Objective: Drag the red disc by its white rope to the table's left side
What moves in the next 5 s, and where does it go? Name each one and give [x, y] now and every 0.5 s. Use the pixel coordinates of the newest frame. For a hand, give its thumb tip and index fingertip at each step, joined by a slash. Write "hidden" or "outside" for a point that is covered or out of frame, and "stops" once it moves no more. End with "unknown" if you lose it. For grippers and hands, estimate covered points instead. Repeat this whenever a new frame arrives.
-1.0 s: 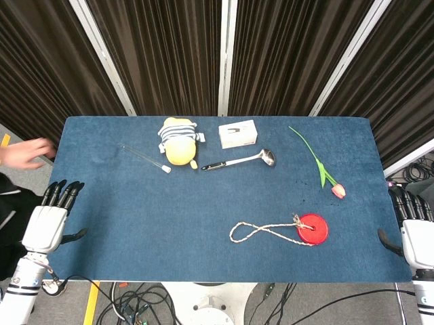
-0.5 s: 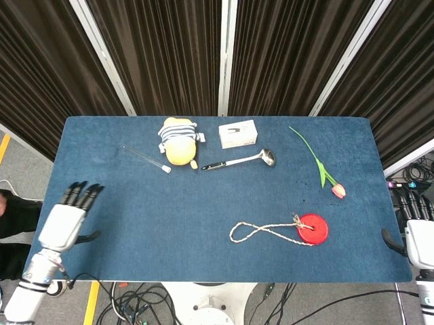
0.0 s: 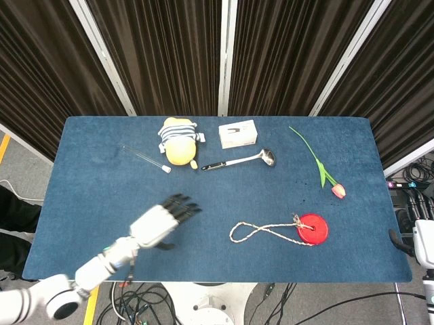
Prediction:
red disc with white rope: [313, 229] [313, 229] [313, 229] [313, 229] [313, 229] [303, 228] [271, 226] [191, 216] [129, 205] [113, 202] [110, 201]
left robot hand: [174, 246]/[201, 210] [210, 259]/[245, 234] [218, 257]/[252, 238] [214, 251]/[247, 236] [209, 244]/[242, 229] [211, 238]/[233, 227] [182, 223]/[195, 209] [109, 197]/[113, 188] [44, 178]/[46, 172] [43, 175]/[45, 167] [74, 197]/[80, 166]
right robot hand: [391, 230]/[405, 190] [396, 229]/[412, 189] [402, 230]/[418, 190] [403, 230]/[420, 190] [403, 230]/[420, 190] [402, 230]/[419, 190] [402, 230]/[418, 190] [395, 229]/[411, 190] [391, 229]/[407, 191] stops

